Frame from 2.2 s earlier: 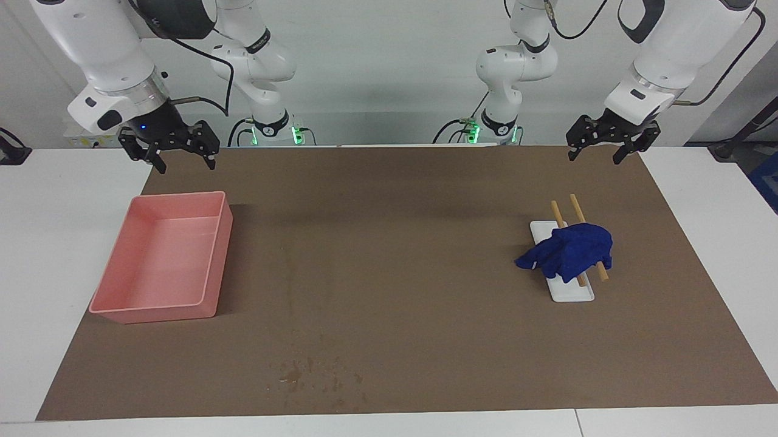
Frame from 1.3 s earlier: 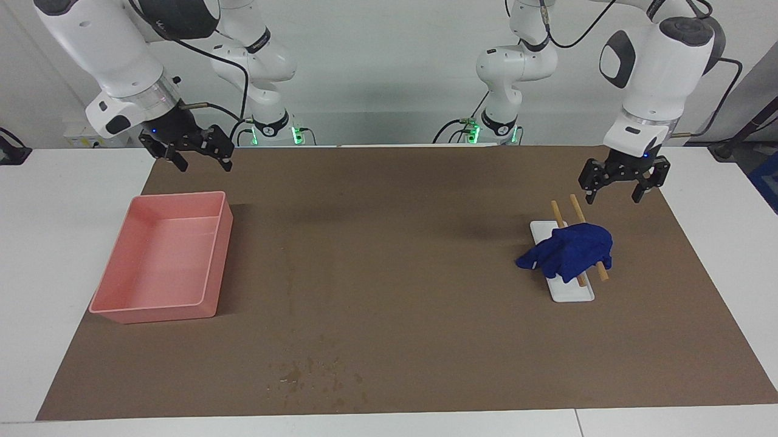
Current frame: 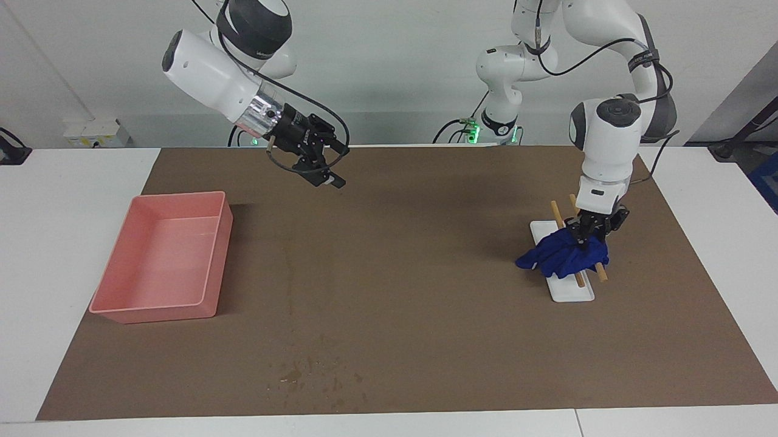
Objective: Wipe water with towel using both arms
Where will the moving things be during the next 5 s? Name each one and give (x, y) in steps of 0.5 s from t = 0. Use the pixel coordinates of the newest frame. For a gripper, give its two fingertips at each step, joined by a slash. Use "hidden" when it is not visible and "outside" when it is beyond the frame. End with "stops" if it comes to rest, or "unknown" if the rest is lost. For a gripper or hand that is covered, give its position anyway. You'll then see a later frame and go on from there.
blue towel: (566, 252) (570, 250) (544, 239) (506, 224) (438, 202) (400, 180) (392, 175) (387, 173) (386, 173) (385, 173) (379, 171)
robot's left gripper: (585, 248)/(601, 243) (593, 245)/(601, 243) (580, 230)/(583, 228) (527, 214)/(525, 210) (453, 194)/(453, 189) (414, 170)/(414, 165) (403, 162)/(402, 158) (395, 158)/(394, 154) (395, 159)/(395, 155) (396, 159)/(396, 155) (407, 169)/(406, 152)
robot's right gripper: (347, 154)/(344, 184) (361, 157)/(356, 186) (395, 159)/(396, 186) (394, 160)/(394, 187) (394, 160)/(394, 187) (394, 160)/(394, 187) (394, 160)/(394, 187) (401, 158)/(402, 184) (404, 164)/(406, 183) (407, 171)/(407, 178) (404, 171)/(404, 172)

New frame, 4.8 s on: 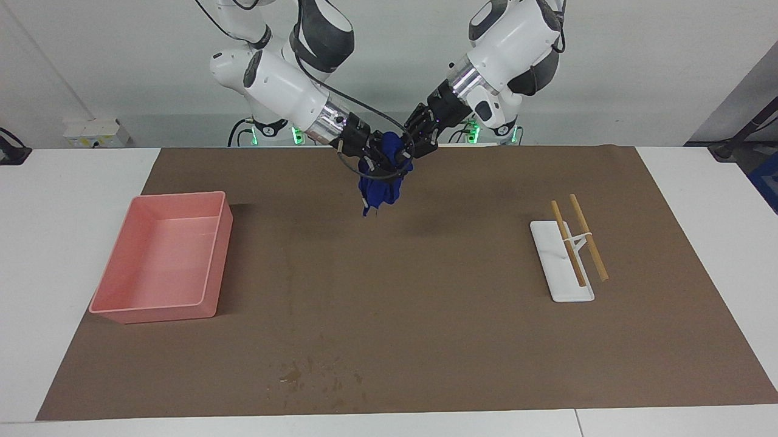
blue towel: (383, 172) (375, 170) (349, 180) (297, 195) (276, 199) (283, 208) (289, 218) (289, 231) (284, 245) (283, 269) (283, 292)
robot's left gripper: (397, 161)/(396, 151) (428, 178)/(430, 158) (487, 195)/(505, 182) (524, 172)/(564, 168) (565, 160)/(606, 158) (565, 161)/(605, 159) (570, 161)/(610, 159) stops
robot's right gripper: (407, 172)/(408, 176) (397, 170)/(398, 171) (361, 168)/(362, 168) (295, 180)/(296, 180) (286, 181)/(287, 181) (296, 194)/(297, 194) (302, 215)/(303, 216) (303, 229)/(304, 230) (298, 242)/(299, 242) (298, 267)/(299, 267) (298, 289)/(299, 289)

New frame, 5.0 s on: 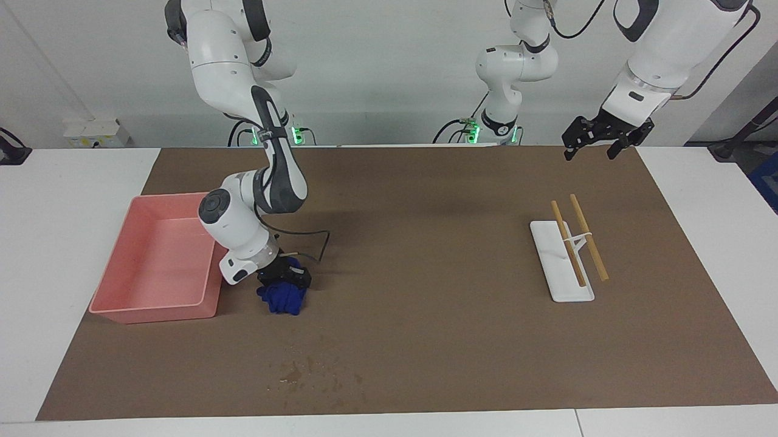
blue towel: (283, 294) (281, 305) (263, 290) (217, 233) (150, 231) (171, 254) (191, 254) stops
robot's right gripper: (298, 291)/(298, 291) (295, 303)/(296, 303) (278, 283)/(279, 283) (229, 221)/(230, 221) (162, 221)/(163, 220) (181, 249)/(183, 249) (153, 225)/(188, 218) (131, 156)/(179, 147) (153, 134)/(201, 127) (155, 137)/(202, 131) (148, 162)/(197, 155)

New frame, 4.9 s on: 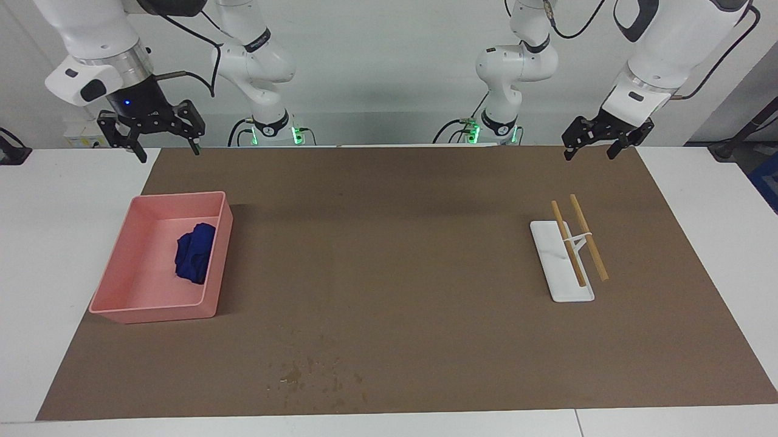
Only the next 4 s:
robot's right gripper: (147, 158)/(196, 151) (174, 157)/(222, 149) stops

